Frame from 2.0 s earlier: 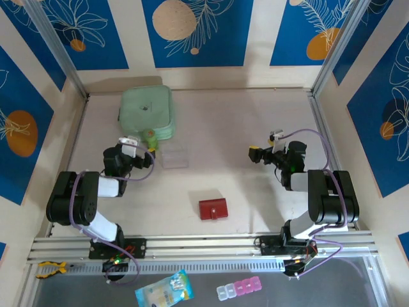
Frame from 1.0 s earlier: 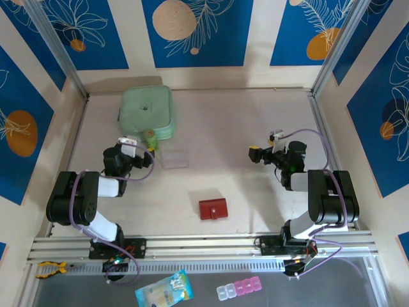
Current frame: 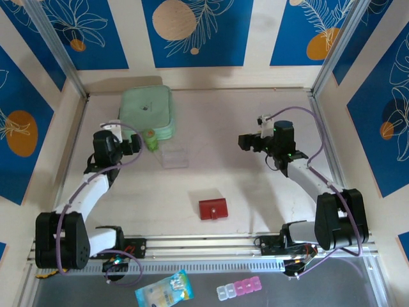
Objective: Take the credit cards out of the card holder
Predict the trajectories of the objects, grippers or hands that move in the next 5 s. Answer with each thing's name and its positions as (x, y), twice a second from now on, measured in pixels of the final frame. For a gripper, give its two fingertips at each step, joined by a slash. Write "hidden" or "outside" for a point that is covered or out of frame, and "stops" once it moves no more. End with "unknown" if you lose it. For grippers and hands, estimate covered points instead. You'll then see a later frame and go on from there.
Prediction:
clear plastic card stand: (174, 157) (174, 157) (174, 157) (174, 157) (174, 157) (175, 158) (179, 154) (204, 145) (216, 142) stops
robot's left gripper: (112, 135)/(134, 132) (120, 136)/(140, 131) (124, 143)/(144, 138) (121, 144)/(142, 139) stops
robot's right gripper: (248, 130)/(266, 129) (220, 141)/(231, 141) (196, 146)/(205, 146) (188, 147)/(195, 147) (189, 147)/(193, 147) (190, 147)/(192, 147) (194, 146)/(195, 146) (229, 136)/(229, 136) (234, 136)/(235, 136) (233, 136)/(236, 136) (229, 133)/(237, 134)

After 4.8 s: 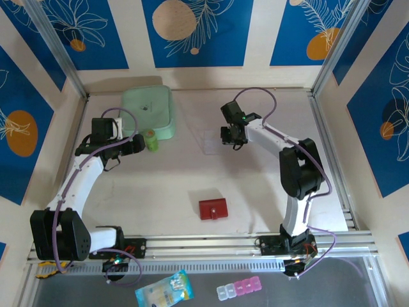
red leather card holder: (213, 209) (213, 209) (213, 209) (212, 207) (206, 200) (204, 200) (204, 199) (204, 198) (209, 184) (210, 178) (208, 178)
robot's left gripper: (119, 145)/(139, 140) (122, 145)/(142, 140) (123, 145)/(143, 140) (124, 146)/(144, 140) (130, 145)/(150, 141) (148, 161)/(167, 157) (139, 155)/(159, 152) (139, 156)/(158, 154) (153, 164)/(171, 159) (168, 169)/(184, 163) (173, 172)/(188, 166)
robot's right gripper: (233, 133)/(238, 134) (216, 156)/(231, 160) (213, 192)/(230, 209) (212, 191)/(224, 211) (205, 168)/(219, 184) (199, 178)/(219, 186) (196, 190)/(216, 195) (197, 191)/(214, 194) (204, 179)/(219, 180) (204, 172)/(220, 173) (202, 171)/(220, 173)

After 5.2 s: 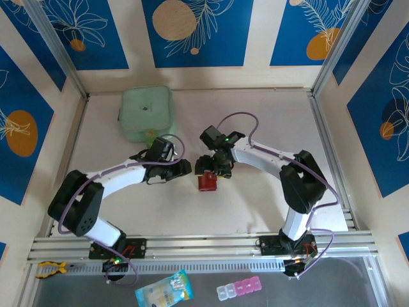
red leather card holder: (208, 178) (208, 178) (208, 178) (208, 178) (208, 178) (213, 177) (205, 179) (200, 181) stops
robot's left gripper: (181, 171)/(191, 168) (199, 171)/(199, 171) (201, 173)/(201, 173) (201, 176)/(201, 176) (200, 176)/(200, 176) (196, 179)/(196, 179) (198, 172)/(198, 172) (199, 178)/(199, 178) (198, 178)/(198, 178) (197, 175)/(198, 175) (195, 175)/(196, 174)
robot's right gripper: (204, 166)/(222, 168) (215, 165)/(224, 166) (210, 167)/(217, 167) (211, 171)/(218, 170) (215, 170)/(215, 170) (220, 167)/(220, 167) (211, 169)/(211, 169) (206, 170)/(206, 170) (215, 172)/(215, 172) (212, 171)/(218, 172) (215, 174)/(218, 174)

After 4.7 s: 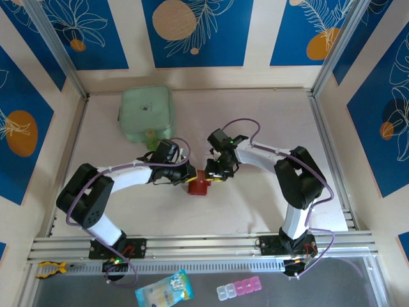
red leather card holder: (198, 182) (198, 182) (198, 182) (206, 179) (208, 177) (204, 176) (201, 178) (205, 178) (209, 179) stops
robot's left gripper: (197, 174)/(197, 174) (195, 175)/(196, 174) (195, 174)/(196, 174) (194, 170)/(197, 168) (187, 163)/(189, 161) (185, 164)/(188, 162) (189, 176)/(191, 175) (190, 179)/(190, 179) (191, 181)/(191, 181) stops
robot's right gripper: (212, 172)/(217, 173) (214, 176)/(218, 177) (213, 177)/(215, 178) (222, 173)/(222, 173) (224, 166)/(225, 166) (213, 161)/(214, 161) (225, 167)/(226, 167) (232, 171)/(233, 171) (236, 170)/(236, 170) (237, 174)/(241, 174) (245, 167)/(253, 167)

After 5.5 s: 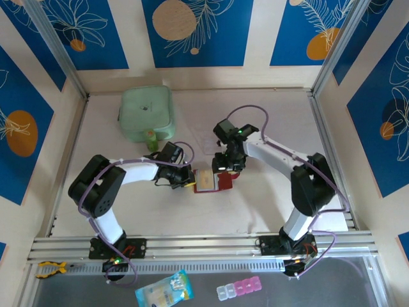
robot's right gripper: (223, 164)/(234, 164) (226, 171)/(242, 170) (227, 174)/(246, 172) (227, 174)/(246, 172) (228, 174)/(246, 172) (228, 174)/(245, 172) (227, 174)/(245, 172) (224, 167)/(240, 166) (213, 169)/(223, 170) (211, 169)/(218, 171) (212, 170)/(217, 171)

